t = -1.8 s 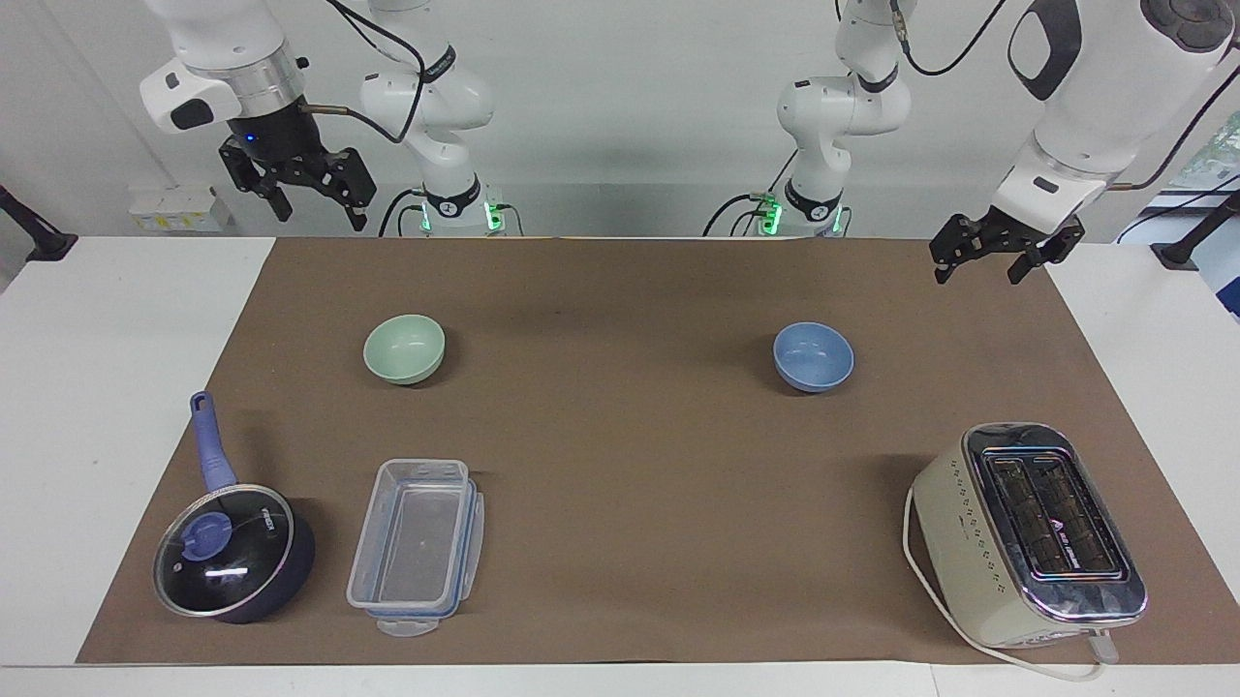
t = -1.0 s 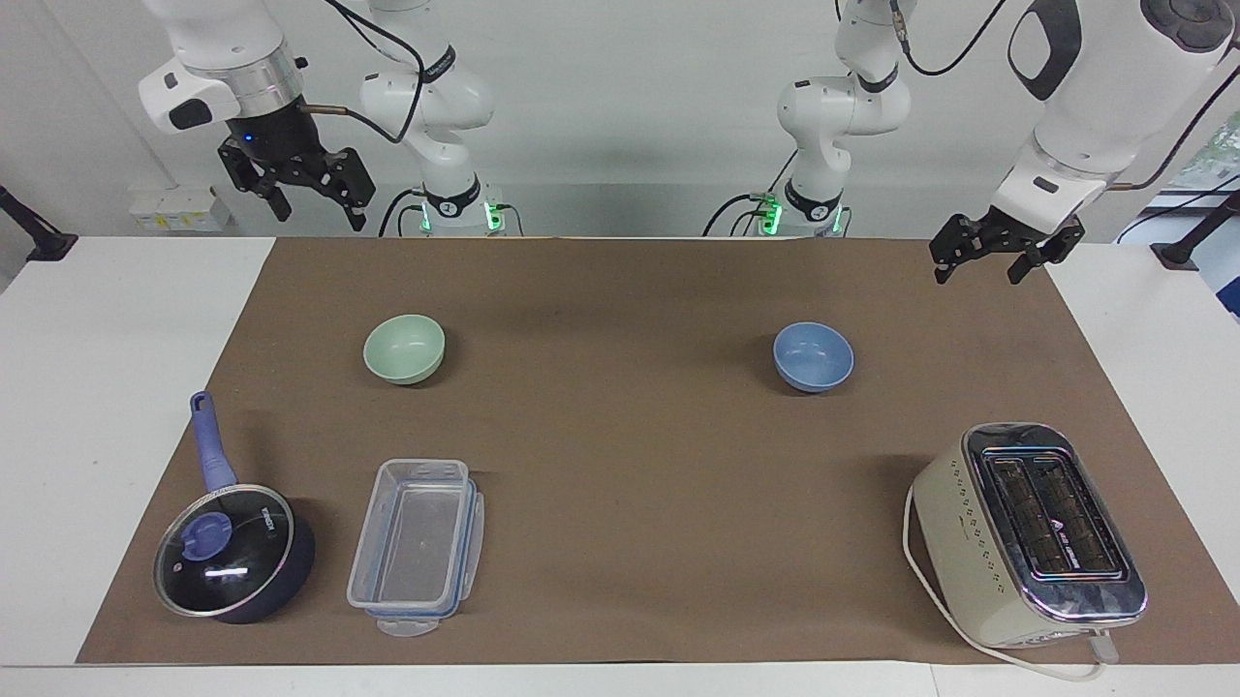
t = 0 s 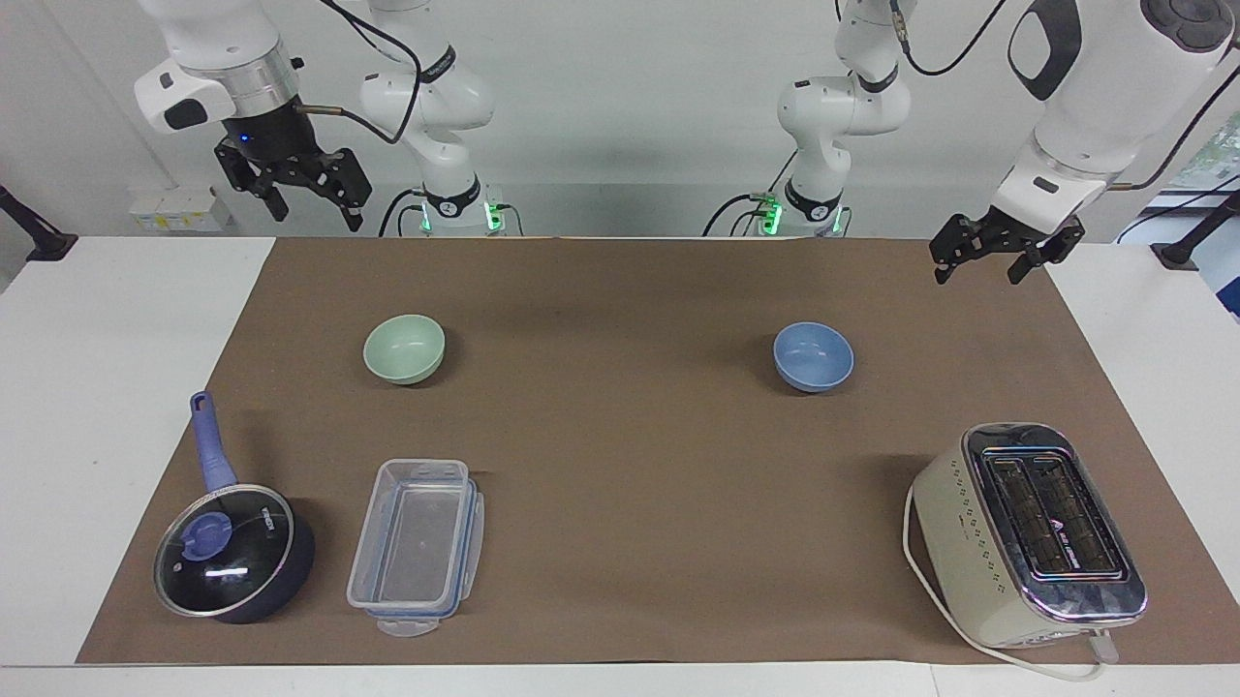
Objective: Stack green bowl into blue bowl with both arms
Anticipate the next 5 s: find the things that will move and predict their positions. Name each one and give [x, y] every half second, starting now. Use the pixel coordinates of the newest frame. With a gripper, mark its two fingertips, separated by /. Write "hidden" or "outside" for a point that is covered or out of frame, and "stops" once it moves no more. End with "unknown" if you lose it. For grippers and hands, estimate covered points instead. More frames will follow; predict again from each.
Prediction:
blue bowl: [814, 356] [814, 356] [814, 356] [814, 356] [814, 356] [814, 356] [807, 357] [802, 355] [779, 344] [710, 332] [650, 332]
robot's left gripper: [944, 278]/[1013, 276] [927, 282]/[994, 283] [902, 316]/[963, 316] [876, 342]/[931, 342] [837, 355]/[887, 357] [817, 363]/[865, 365] [826, 370]/[839, 371] [838, 367]/[842, 368] [824, 359]/[828, 360] [735, 345]/[739, 346] [676, 346]/[679, 346]

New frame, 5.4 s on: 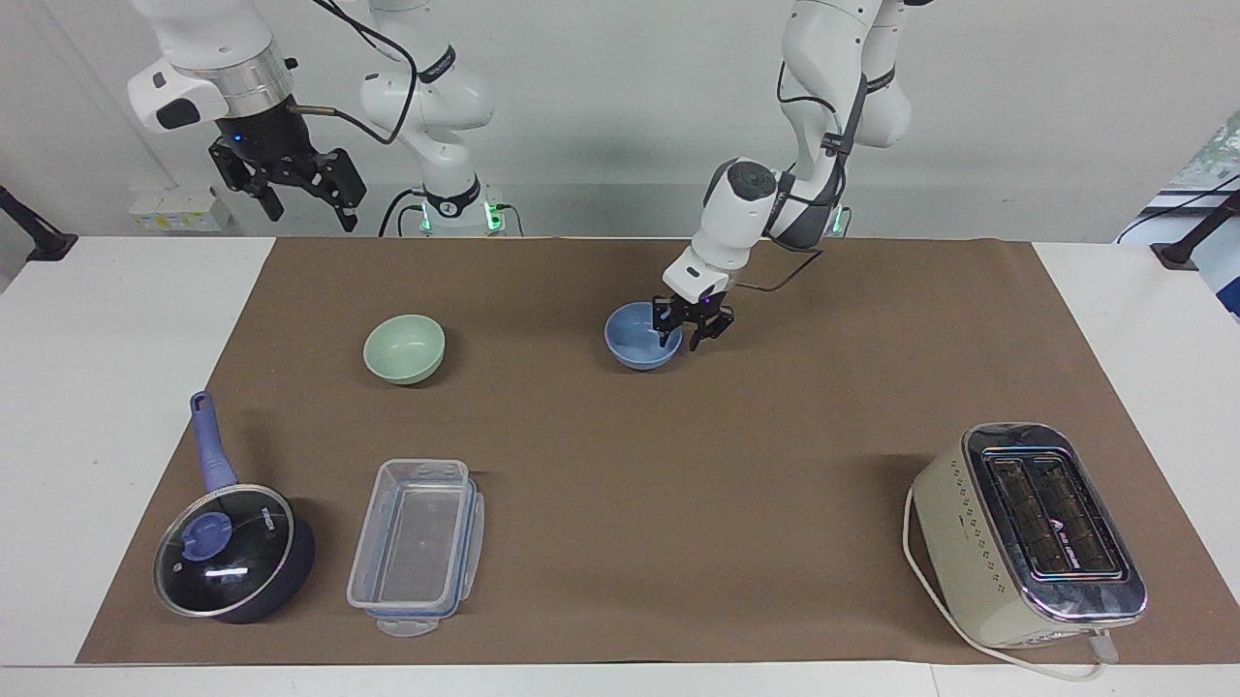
green bowl: [403, 348] [403, 348] [403, 348] [403, 348] [403, 348] [403, 348] [410, 347] [420, 345] [440, 325] [545, 309] [613, 298]
robot's left gripper: [663, 348]/[689, 351] [711, 350]/[760, 348] [820, 356]/[872, 355] [914, 327]/[977, 327] [948, 294]/[1016, 292] stops
robot's right gripper: [280, 215]/[349, 225] [279, 217]/[348, 227] [276, 242]/[345, 248] [276, 297]/[341, 298] [324, 339]/[379, 336] [340, 356]/[391, 353] [360, 368]/[400, 359] [395, 358]/[399, 357] [409, 343]/[412, 341] [511, 324]/[514, 322] [586, 308]/[590, 307]

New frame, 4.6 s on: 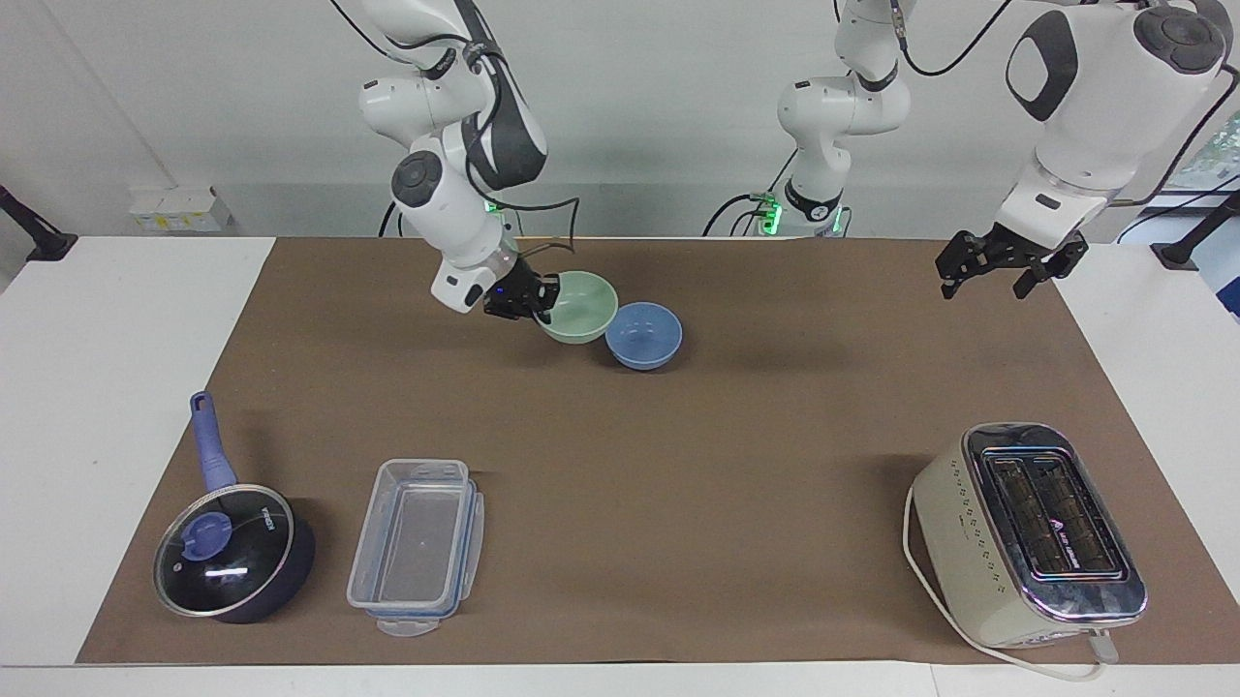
green bowl: [575, 306] [626, 295] [634, 307] [640, 320] [642, 331] [651, 318] [651, 318] [645, 320] stops
robot's right gripper: [544, 322]/[547, 320] [593, 308]/[597, 307] [604, 325]/[608, 325] [602, 329]/[612, 327] [597, 330]/[621, 325] [613, 328]/[615, 327] [614, 327]/[616, 327] [608, 330]/[610, 330] [602, 332]/[614, 330] [587, 331]/[626, 322] [487, 312]/[542, 299]

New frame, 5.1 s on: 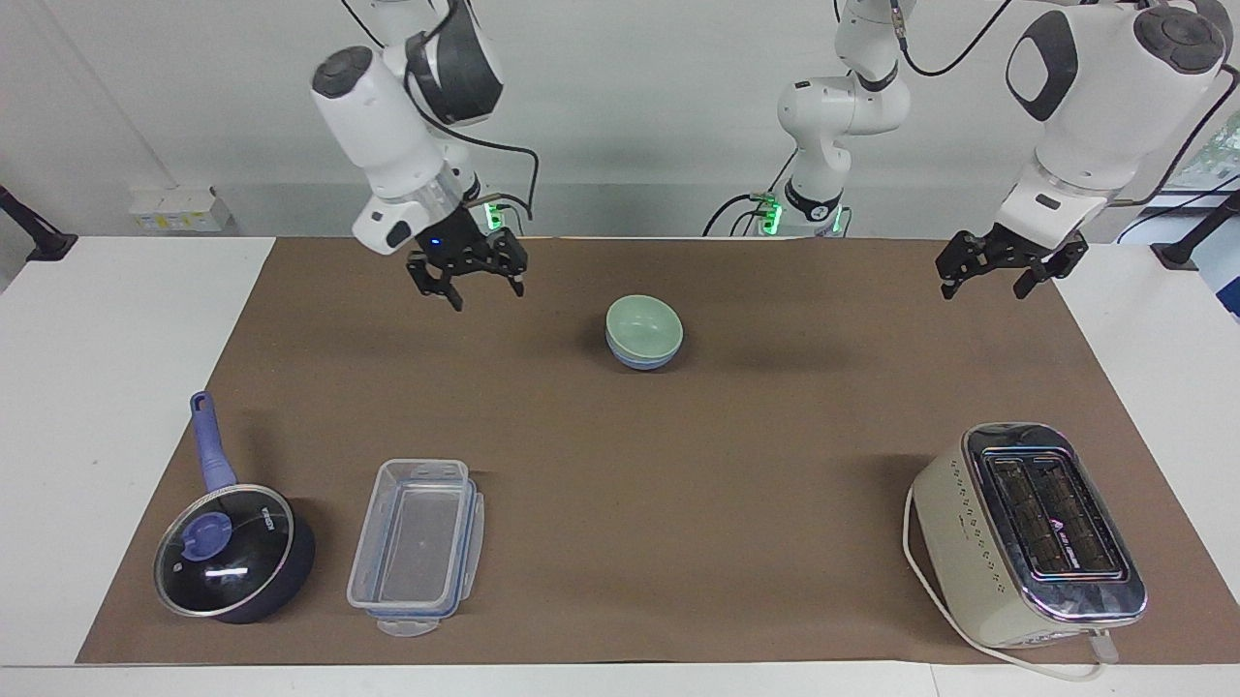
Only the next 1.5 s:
robot's right gripper: [463, 307]/[519, 294] [342, 280]/[408, 273] [297, 249]/[369, 255] [310, 230]/[377, 242]

